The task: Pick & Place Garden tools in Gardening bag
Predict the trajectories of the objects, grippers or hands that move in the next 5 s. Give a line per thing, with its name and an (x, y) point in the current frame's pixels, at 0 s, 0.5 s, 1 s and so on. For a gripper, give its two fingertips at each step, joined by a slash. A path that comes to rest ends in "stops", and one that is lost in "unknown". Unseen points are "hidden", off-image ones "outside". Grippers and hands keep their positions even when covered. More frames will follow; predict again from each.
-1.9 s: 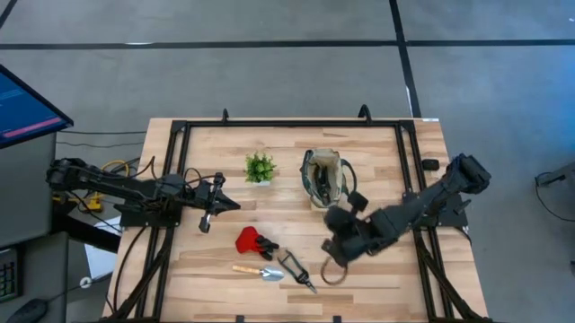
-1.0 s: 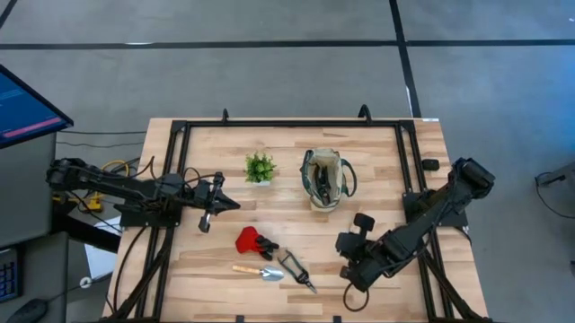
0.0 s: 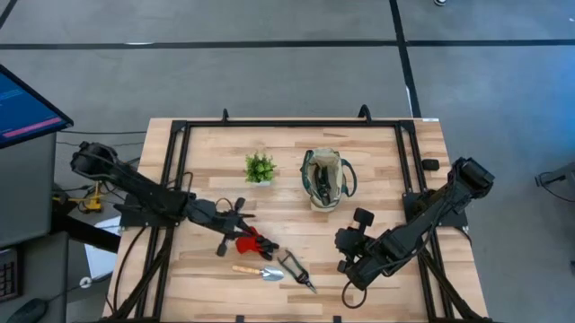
red and black gloves: (255, 242) (255, 242) (255, 242) (255, 243) (255, 243) (260, 233) (268, 213) (273, 206) (273, 204) (276, 206) (279, 208)
robot's left gripper: (258, 236)/(257, 237) (261, 238)/(257, 248) (273, 239)/(269, 253) (268, 240)/(266, 251) (267, 244)/(267, 245) (272, 231)/(272, 232) (277, 212)/(277, 212) (279, 205)/(279, 206) (280, 199)/(280, 199) (284, 206)/(284, 206) (284, 202)/(284, 203)
robot's right gripper: (337, 233)/(337, 233) (337, 233)/(337, 233) (337, 233)/(337, 233) (337, 234)/(337, 234) (337, 233)/(337, 233) (335, 233)/(335, 233) (324, 234)/(324, 234) (314, 233)/(314, 233) (302, 217)/(302, 217) (299, 219)/(299, 219) (299, 226)/(299, 223)

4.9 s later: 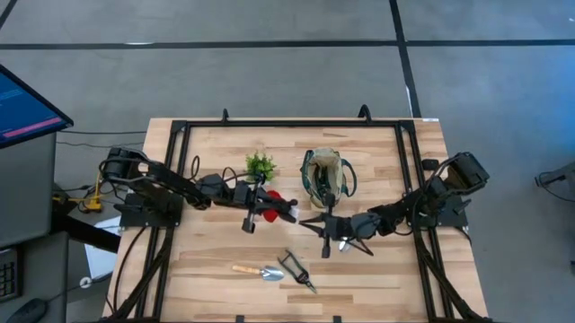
red and black gloves: (278, 208) (282, 207) (286, 207) (288, 208) (288, 208) (288, 208) (297, 203) (308, 194) (320, 184) (327, 178) (325, 177)
robot's left gripper: (284, 203)/(284, 204) (286, 198)/(286, 199) (296, 203)/(296, 203) (296, 203)/(296, 203) (296, 203)/(296, 204) (296, 201)/(296, 206) (275, 189)/(274, 195) (257, 197)/(255, 202) (255, 203)/(254, 207) stops
robot's right gripper: (299, 223)/(299, 223) (297, 228)/(299, 215) (295, 222)/(298, 209) (296, 222)/(298, 213) (298, 215)/(298, 214) (298, 214)/(298, 214) (299, 212)/(299, 212) (319, 189)/(319, 189) (326, 170)/(326, 170) (330, 170)/(330, 170) (327, 173)/(331, 167)

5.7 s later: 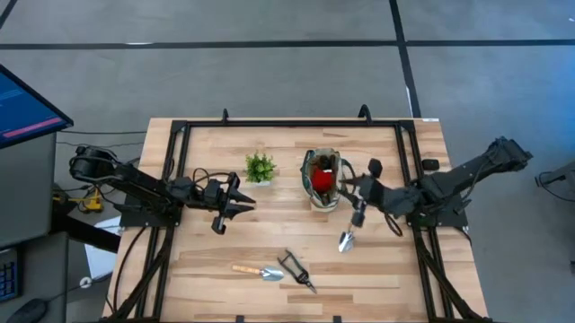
robot's right gripper: (336, 190)/(339, 182) (345, 214)/(345, 213) (351, 234)/(351, 234) (352, 251)/(352, 251) (353, 260)/(353, 260) (355, 251)/(355, 251) (352, 251)/(351, 244) (354, 245)/(353, 237) (349, 244)/(348, 237) (344, 240)/(344, 237) (341, 233)/(341, 233)

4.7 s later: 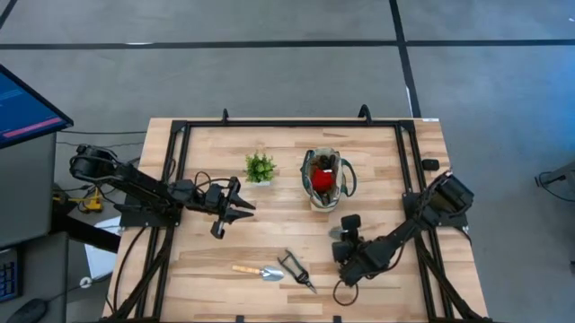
wooden-handled trowel: (347, 233) (347, 233) (344, 232) (336, 220) (326, 210) (316, 203) (310, 196) (311, 196) (312, 196) (314, 197) (319, 195)
robot's right gripper: (342, 235)/(342, 234) (342, 233)/(342, 233) (340, 231)/(340, 231) (334, 220)/(334, 220) (325, 214)/(325, 214) (309, 199)/(309, 199) (305, 191)/(305, 191) (304, 192)/(304, 192) (300, 198)/(300, 198) (310, 196)/(310, 196) (313, 198)/(313, 198)

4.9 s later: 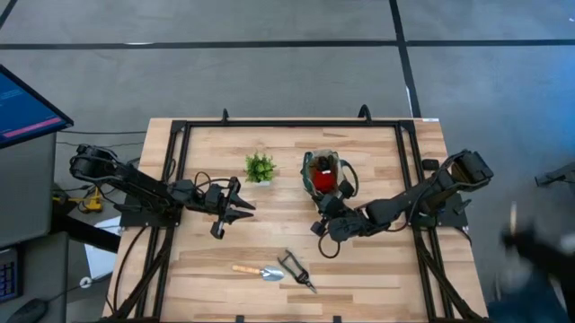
red and black gloves: (323, 177) (323, 177) (323, 177) (323, 177) (323, 177) (328, 173) (332, 170) stops
wooden-handled trowel: (318, 196) (322, 195) (323, 194) (323, 194) (323, 194) (331, 190) (338, 186) stops
beige and green gardening bag: (326, 180) (327, 180) (327, 180) (327, 180) (327, 180) (334, 177) (341, 173) stops
robot's left gripper: (255, 210)/(254, 214) (255, 210)/(254, 214) (255, 210)/(254, 214) (256, 208)/(254, 213) (256, 207)/(255, 212) (256, 207)/(255, 212) (256, 209)/(254, 214) (257, 209)/(256, 214) (281, 187)/(281, 193) (291, 166)/(291, 168) (311, 165)/(311, 165)
robot's right gripper: (313, 198)/(313, 198) (308, 201)/(310, 197) (308, 219)/(309, 215) (326, 226)/(326, 226) (329, 218)/(329, 218) (334, 201)/(334, 201) (353, 191)/(353, 191) (357, 204)/(357, 204) (352, 217)/(352, 217) (342, 229)/(342, 229) (344, 242)/(344, 242)

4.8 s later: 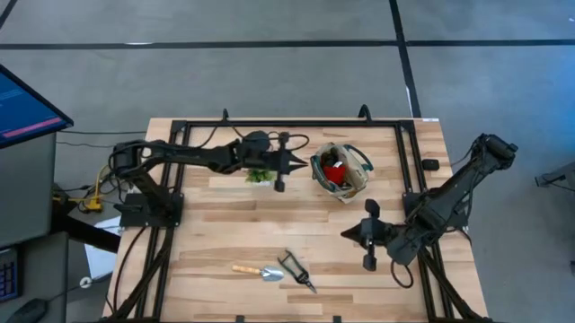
red and black gloves: (333, 170) (333, 170) (333, 170) (333, 170) (333, 170) (333, 170) (333, 166) (325, 162) (314, 159) stops
wooden-handled trowel: (341, 186) (341, 186) (341, 186) (341, 186) (341, 186) (341, 186) (341, 180) (334, 175) (323, 172) stops
beige and green gardening bag: (341, 172) (341, 172) (341, 172) (341, 172) (341, 172) (341, 172) (341, 168) (333, 162) (321, 159) stops
robot's left gripper: (307, 163)/(307, 164) (310, 161)/(310, 161) (312, 164)/(312, 164) (319, 167)/(319, 167) (321, 168)/(320, 168) (319, 172)/(319, 172) (300, 176)/(300, 176) (286, 176)/(286, 176) stops
robot's right gripper: (341, 234)/(341, 234) (346, 246)/(346, 246) (346, 246)/(346, 246) (346, 246)/(346, 246) (358, 200)/(358, 200) (362, 200)/(362, 200) (363, 184)/(363, 184) (358, 175)/(358, 175) (342, 172)/(342, 172) (340, 179)/(340, 179) (339, 182)/(339, 182)

